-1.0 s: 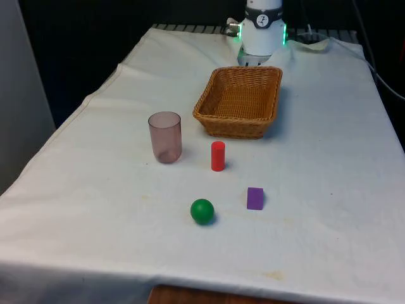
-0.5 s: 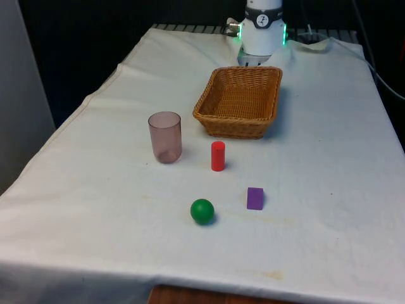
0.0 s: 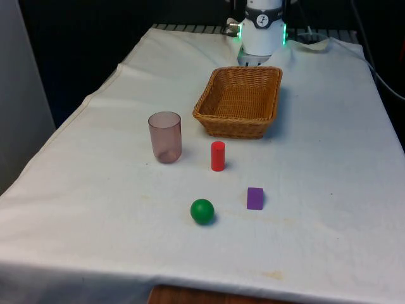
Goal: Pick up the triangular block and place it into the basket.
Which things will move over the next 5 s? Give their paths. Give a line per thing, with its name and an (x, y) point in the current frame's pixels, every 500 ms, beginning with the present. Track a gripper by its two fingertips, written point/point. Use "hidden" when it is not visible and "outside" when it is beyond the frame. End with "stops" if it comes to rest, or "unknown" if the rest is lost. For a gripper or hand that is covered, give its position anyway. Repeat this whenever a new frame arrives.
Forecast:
black two-finger gripper: (237, 20)/(290, 23) (235, 36)/(292, 40) (236, 51)/(294, 56) (244, 75)/(302, 80) (242, 100)/(299, 106) (242, 121)/(297, 128) (242, 140)/(295, 144) (241, 160)/(293, 162) (239, 181)/(289, 181) (242, 190)/(276, 189) (244, 198)/(263, 197)

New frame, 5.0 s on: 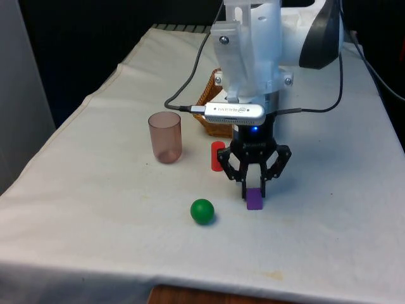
purple triangular block: (254, 198) (257, 185) (260, 159) (264, 128) (263, 105) (258, 93) (257, 92) (255, 95) (249, 97) (244, 99) (252, 94)
black two-finger gripper: (244, 198)/(263, 197) (246, 184)/(266, 183) (249, 159)/(270, 157) (254, 127)/(273, 125) (252, 105)/(271, 103) (249, 94)/(267, 91) (247, 92)/(265, 90) (246, 95)/(262, 94) (240, 97)/(256, 96) (232, 98)/(251, 97) (223, 94)/(261, 94)

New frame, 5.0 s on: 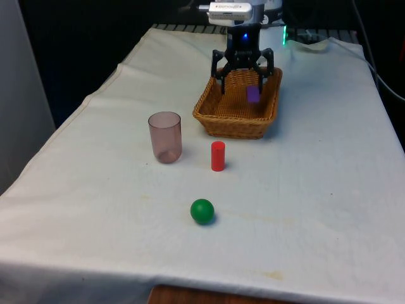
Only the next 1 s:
purple triangular block: (252, 94) (252, 109) (252, 109)
black two-finger gripper: (223, 94)/(261, 94) (222, 94)/(260, 93) (221, 84)/(262, 81)

